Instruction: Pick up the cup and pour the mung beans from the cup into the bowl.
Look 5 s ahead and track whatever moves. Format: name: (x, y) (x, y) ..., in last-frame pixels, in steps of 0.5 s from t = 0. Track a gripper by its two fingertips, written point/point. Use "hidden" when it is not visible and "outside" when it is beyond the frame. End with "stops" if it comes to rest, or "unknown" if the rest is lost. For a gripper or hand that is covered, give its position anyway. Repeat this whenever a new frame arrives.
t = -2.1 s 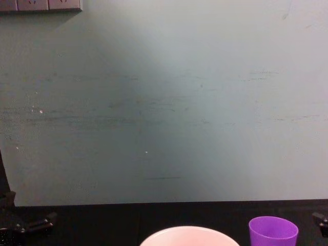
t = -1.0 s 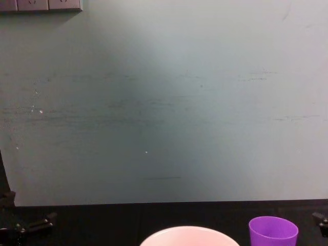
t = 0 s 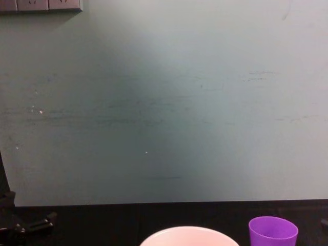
purple plastic cup: (272, 243) (272, 243) (272, 243) (272, 243) (272, 243) (272, 243) (271, 243) (278, 225) (298, 179) (303, 147) (303, 147)
right gripper: (322, 223)/(327, 203) (314, 237)/(322, 215) (293, 242)/(309, 222) (273, 245)/(297, 228) (262, 245)/(290, 226) (252, 245)/(282, 224) (253, 245)/(281, 226) (262, 221)/(286, 207) (280, 165)/(302, 158) (286, 132)/(304, 129) (286, 132)/(304, 129)

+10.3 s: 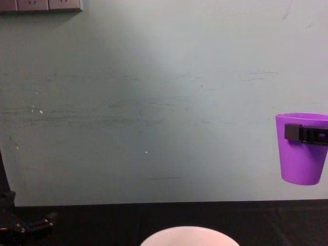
purple plastic cup: (303, 147) (303, 147) (303, 147) (303, 147) (303, 147) (303, 147) (303, 147) (302, 145) (299, 141) (294, 141) (279, 159)
right gripper: (286, 132)/(304, 129) (286, 132)/(304, 129) (286, 132)/(304, 129) (286, 132)/(304, 129) (286, 132)/(304, 129) (286, 132)/(304, 129) (286, 132)/(304, 129) (285, 130)/(303, 127) (281, 126)/(301, 122) (276, 128)/(295, 122) (263, 161)/(277, 138)

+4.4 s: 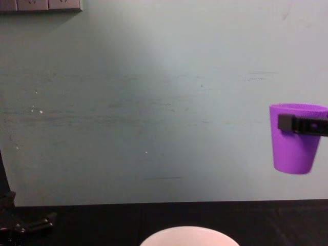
purple plastic cup: (297, 137) (282, 155) (268, 173) (255, 188) (244, 198) (234, 204) (232, 206) (231, 207) (231, 207) (231, 202) (233, 187)
mung beans: hidden hidden hidden (265, 198) (253, 204) (240, 211) (235, 214) (231, 220) (228, 226) (225, 229) hidden
right gripper: (279, 122)/(298, 119) (265, 154)/(280, 135) (252, 187)/(262, 150) (242, 210)/(246, 163) (236, 220)/(231, 173) (233, 223)/(219, 181) (233, 223)/(215, 185) (233, 224)/(212, 188) (233, 226)/(210, 192) (234, 222)/(209, 190) (237, 209)/(210, 176)

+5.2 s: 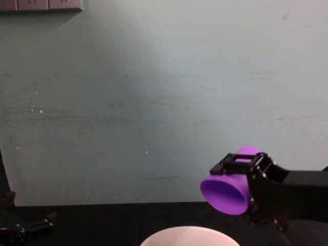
purple plastic cup: (234, 181) (261, 166) (271, 157) (270, 156) (276, 176) (287, 208) (287, 232) (281, 245) stops
right gripper: (238, 203)/(211, 171) (248, 175)/(256, 147) (252, 151)/(278, 137) (251, 145)/(278, 137) (259, 167)/(285, 156) (271, 204)/(297, 188) (272, 230)/(298, 214) (266, 245)/(290, 232) (263, 245)/(287, 235) (261, 245)/(287, 232) (260, 245)/(285, 231)

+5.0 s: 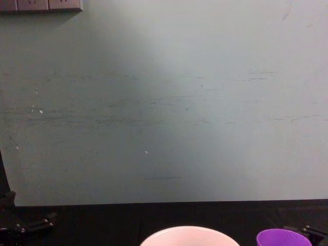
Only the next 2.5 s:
right gripper: (260, 245)/(285, 231) (279, 211)/(303, 191) (317, 158)/(327, 147) outside outside outside

